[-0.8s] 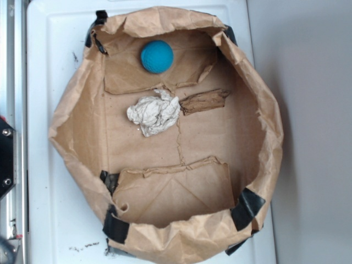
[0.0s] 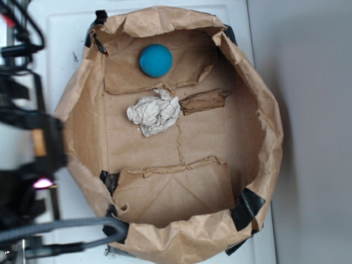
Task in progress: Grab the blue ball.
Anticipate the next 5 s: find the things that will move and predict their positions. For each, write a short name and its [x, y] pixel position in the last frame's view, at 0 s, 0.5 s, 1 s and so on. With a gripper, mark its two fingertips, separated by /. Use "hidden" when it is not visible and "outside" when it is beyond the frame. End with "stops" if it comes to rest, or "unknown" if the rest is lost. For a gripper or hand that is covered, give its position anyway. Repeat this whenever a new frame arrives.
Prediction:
robot's right gripper: [44, 115]/[55, 196] [133, 87]/[170, 144] [153, 79]/[207, 128] [151, 90]/[208, 123] [143, 92]/[198, 108] [143, 86]/[196, 101] [146, 86]/[199, 98] [140, 78]/[192, 83] [145, 57]/[197, 64] [151, 55]/[202, 62] [152, 73]/[197, 83]

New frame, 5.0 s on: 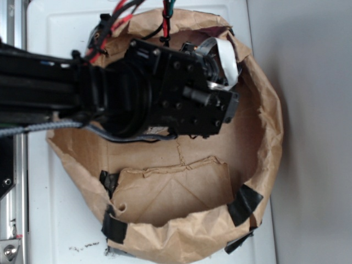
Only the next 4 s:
robot's right gripper: [152, 73]/[197, 83] [161, 80]/[196, 88] [153, 83]/[198, 96] [135, 69]/[188, 85] [134, 64]/[180, 74] [148, 62]/[188, 69] [155, 66]/[180, 71] [162, 68]/[183, 76] [184, 83]/[197, 103]

